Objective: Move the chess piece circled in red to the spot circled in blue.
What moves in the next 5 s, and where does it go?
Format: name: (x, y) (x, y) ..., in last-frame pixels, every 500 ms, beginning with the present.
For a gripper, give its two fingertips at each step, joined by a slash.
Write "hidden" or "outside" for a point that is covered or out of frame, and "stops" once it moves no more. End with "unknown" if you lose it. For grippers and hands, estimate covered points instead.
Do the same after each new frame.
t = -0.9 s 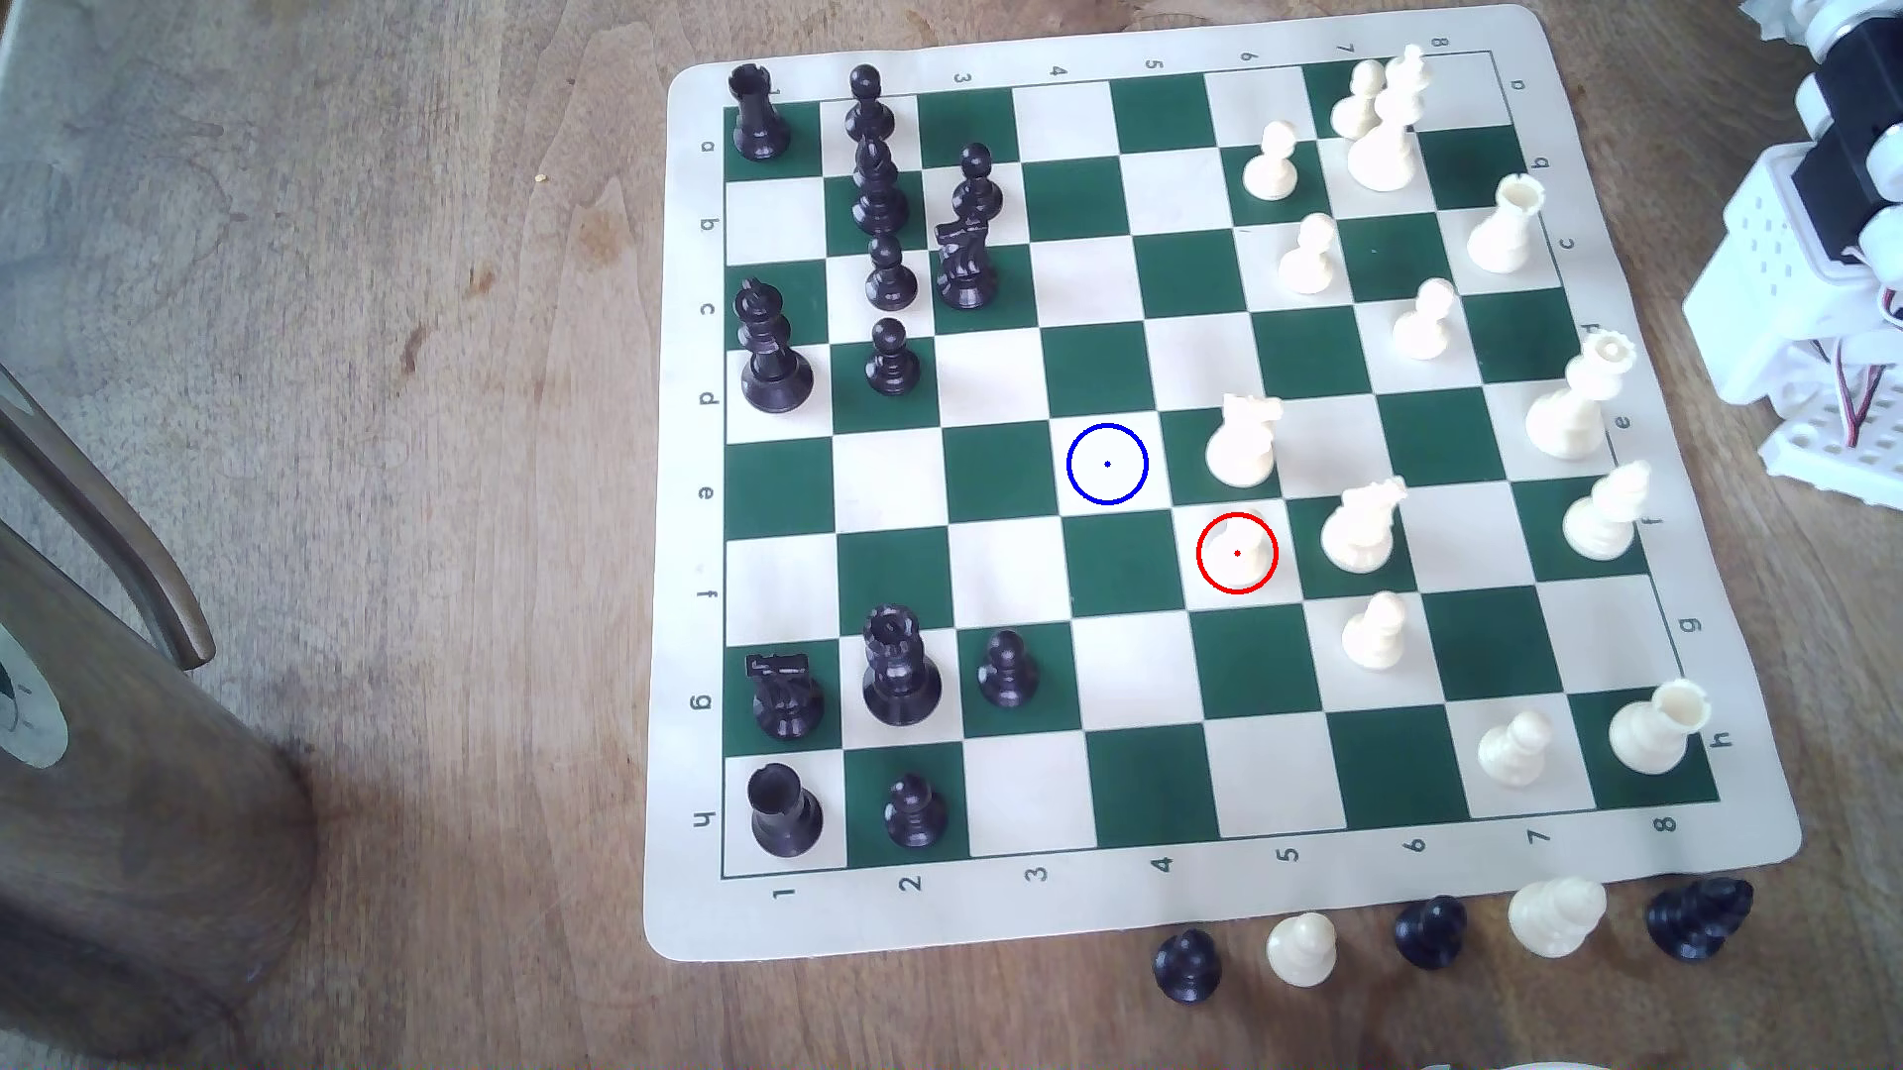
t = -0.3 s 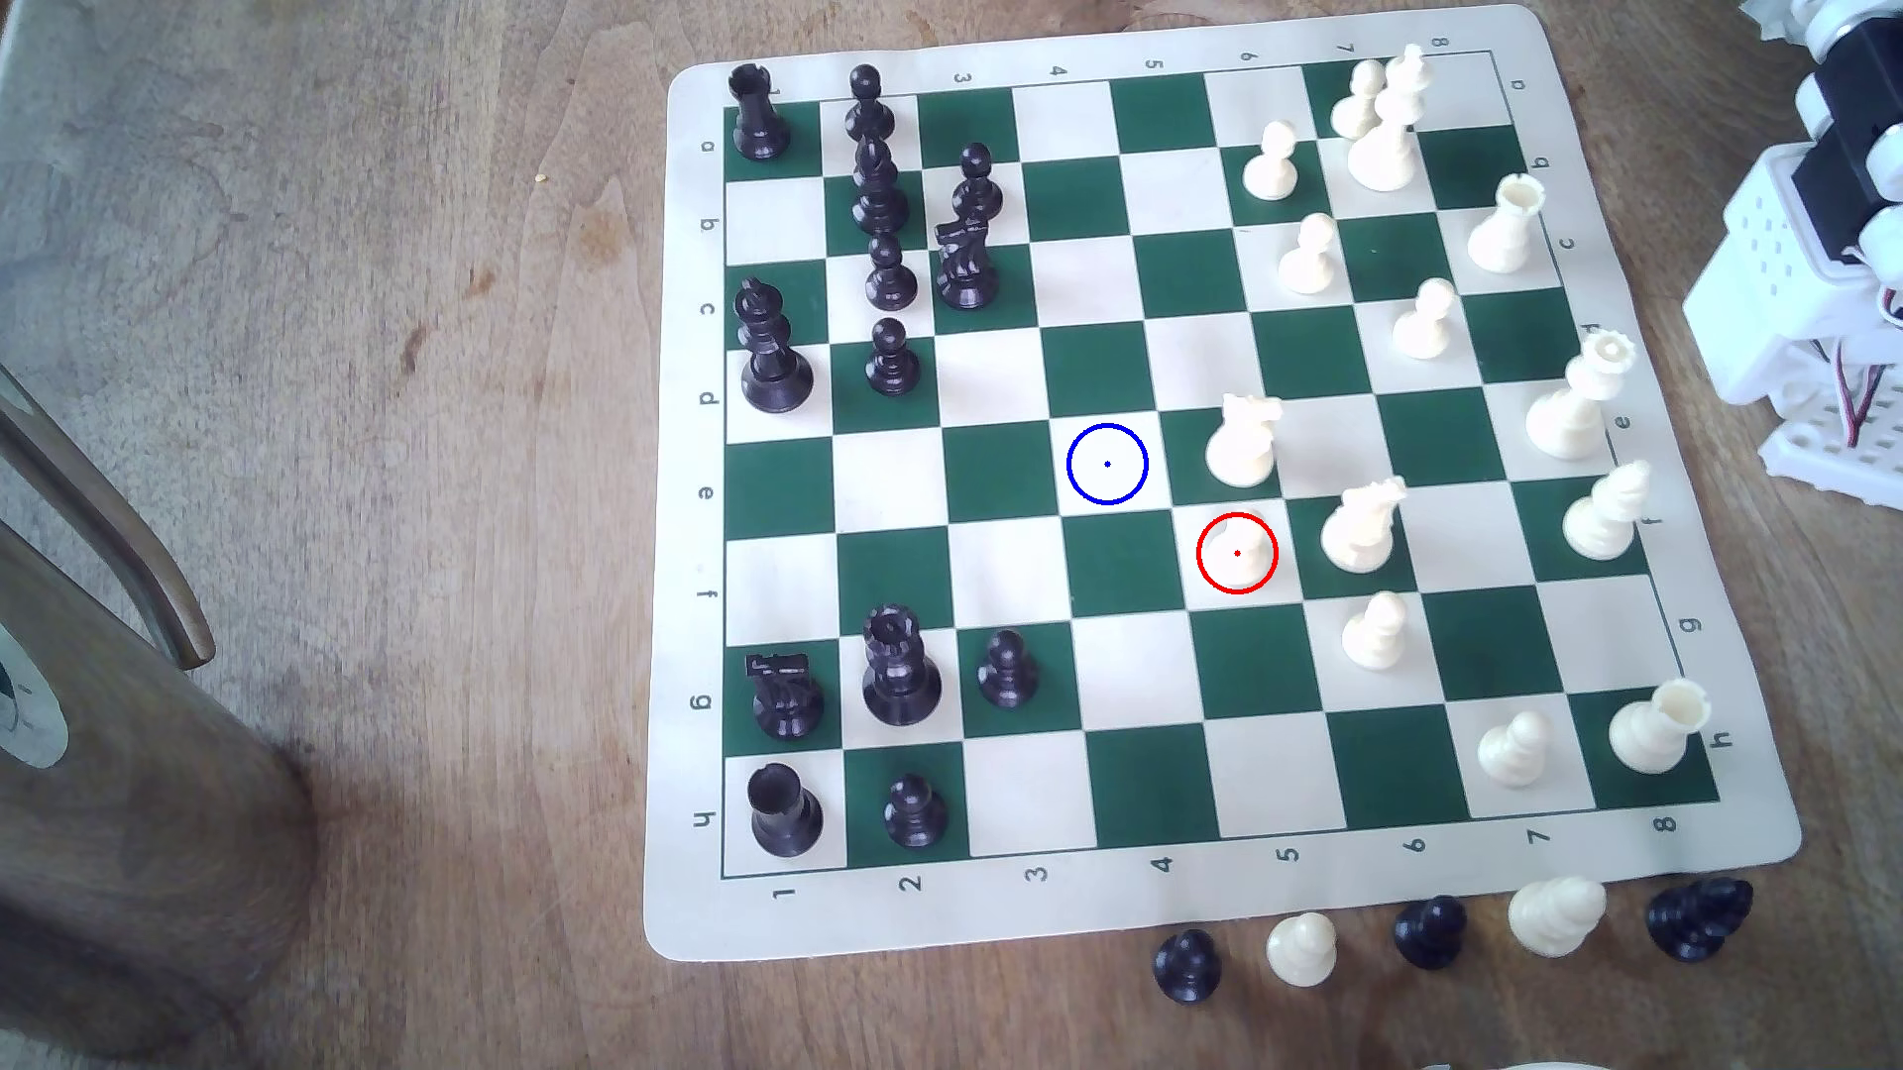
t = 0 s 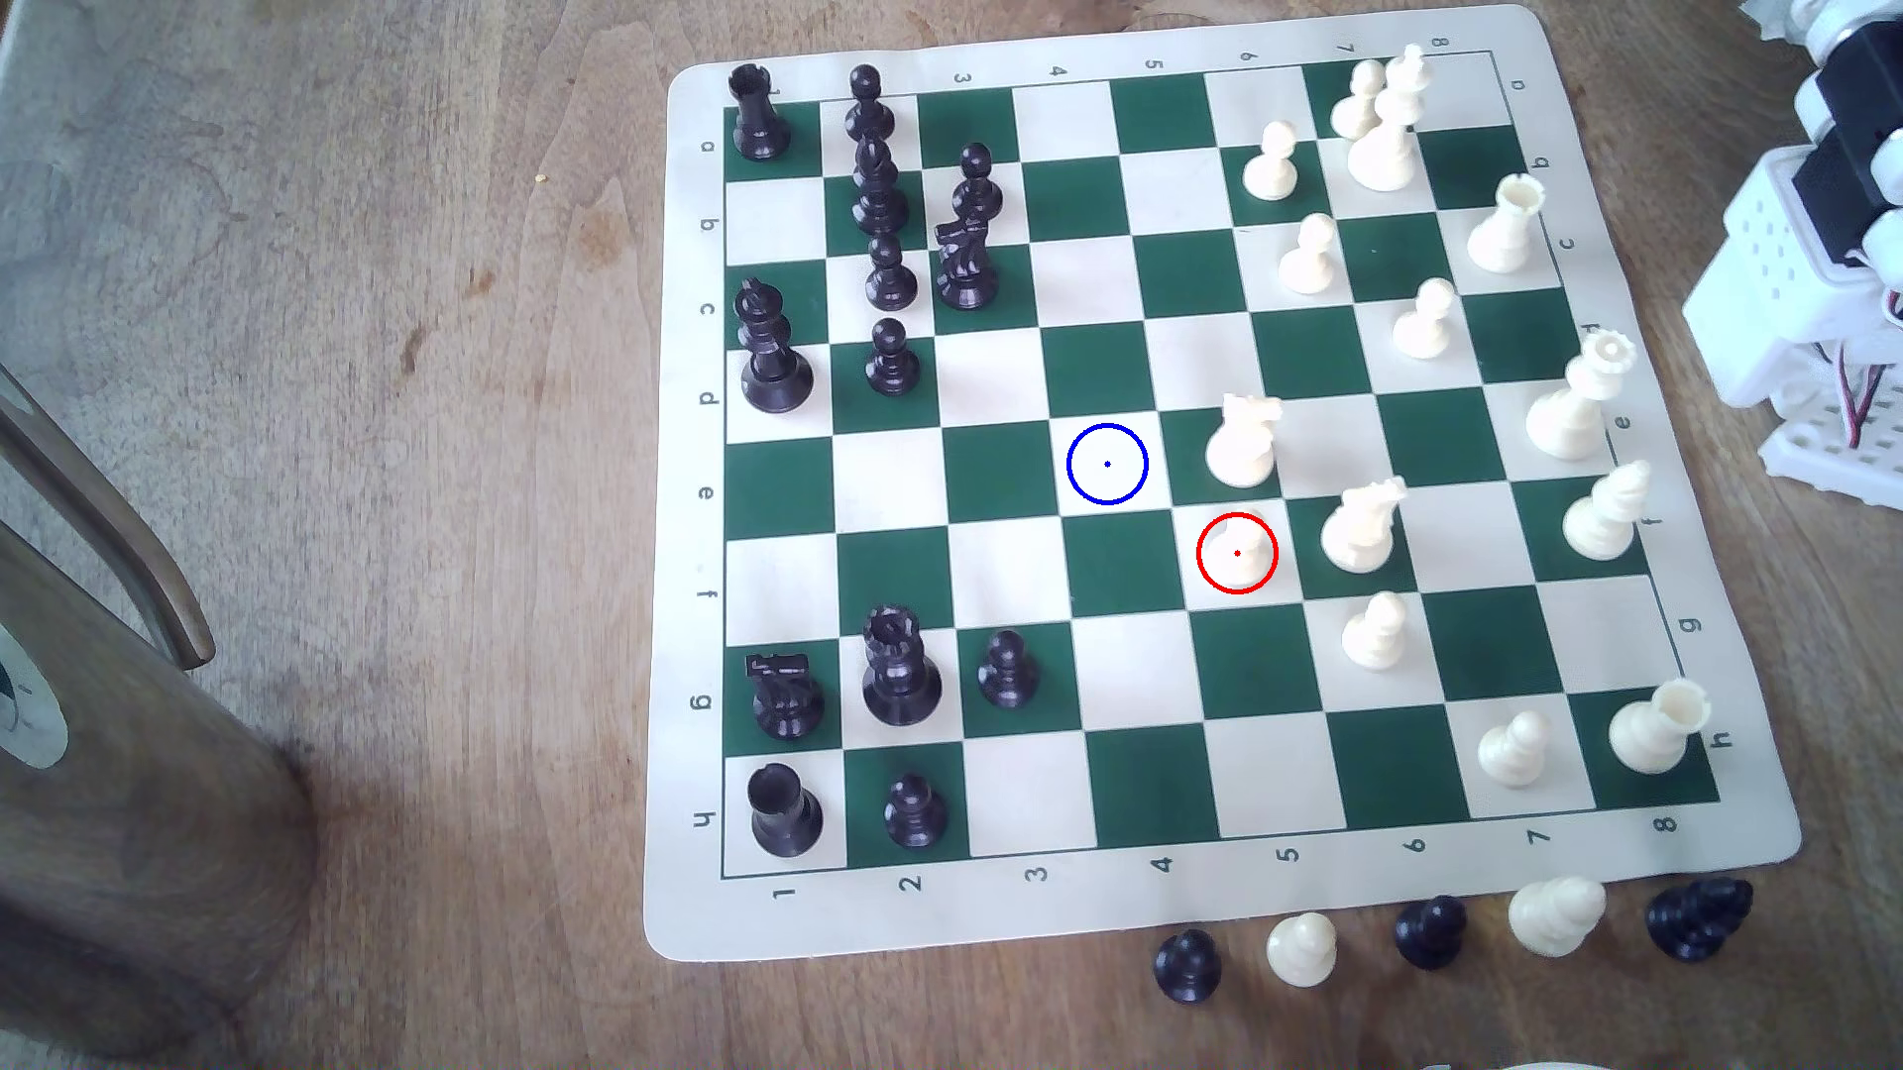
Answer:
white pawn: (1240, 547) (1240, 547) (1240, 547) (1240, 547) (1240, 547) (1240, 547) (1240, 547) (1240, 547) (1238, 545) (1192, 437) (1109, 405)
gripper: outside outside (1378, 300)/(1375, 294) (1342, 457)/(1340, 454) (1240, 504)/(1231, 472) (1231, 531)/(1224, 496) (1246, 543)/(1239, 510) (1244, 575)/(1236, 541) (1217, 572)/(1214, 555) (1205, 459)/(1202, 440) (1077, 385)/(1077, 368)

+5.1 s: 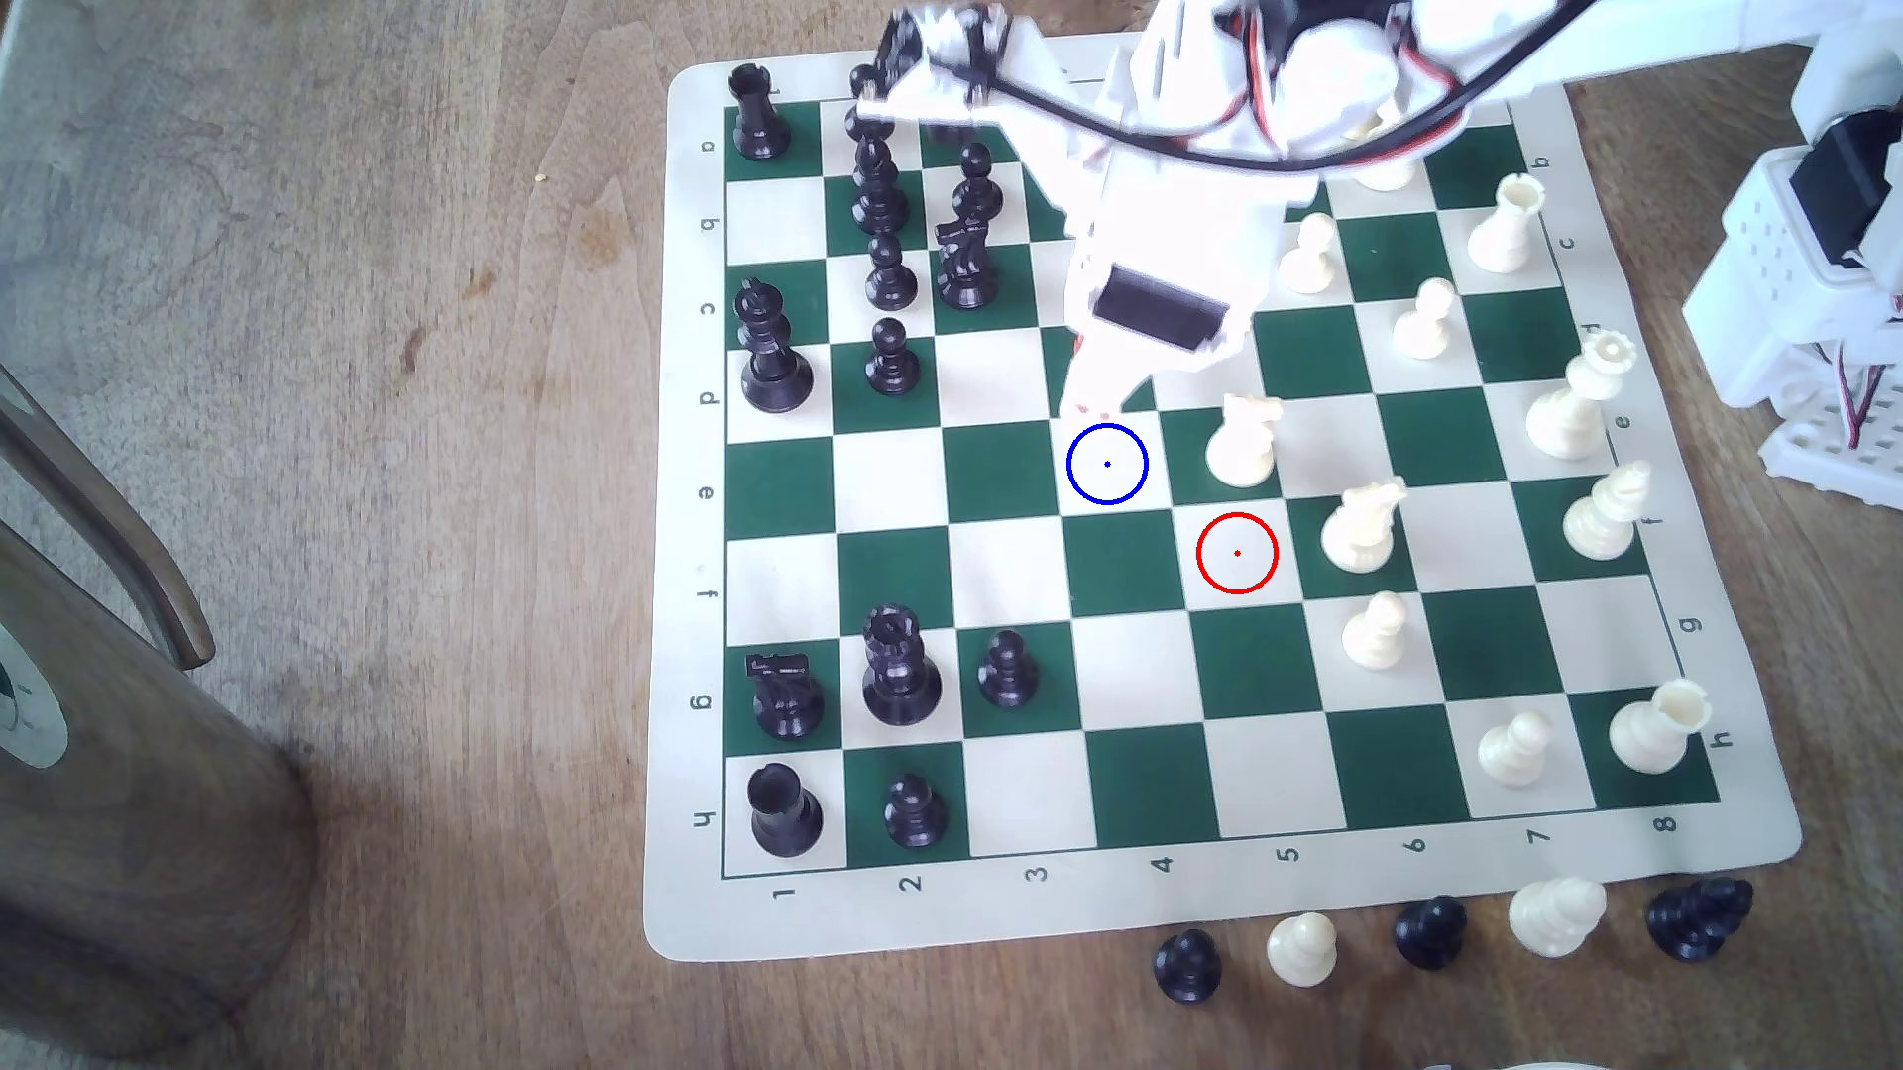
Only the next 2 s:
white pawn: (1091, 404) (1102, 440) (1108, 458) stops
gripper: (1074, 416)/(1074, 399) (1092, 465)/(1092, 449) (1092, 462)/(1092, 445) (1094, 471)/(1095, 455) (1125, 482)/(1126, 437)

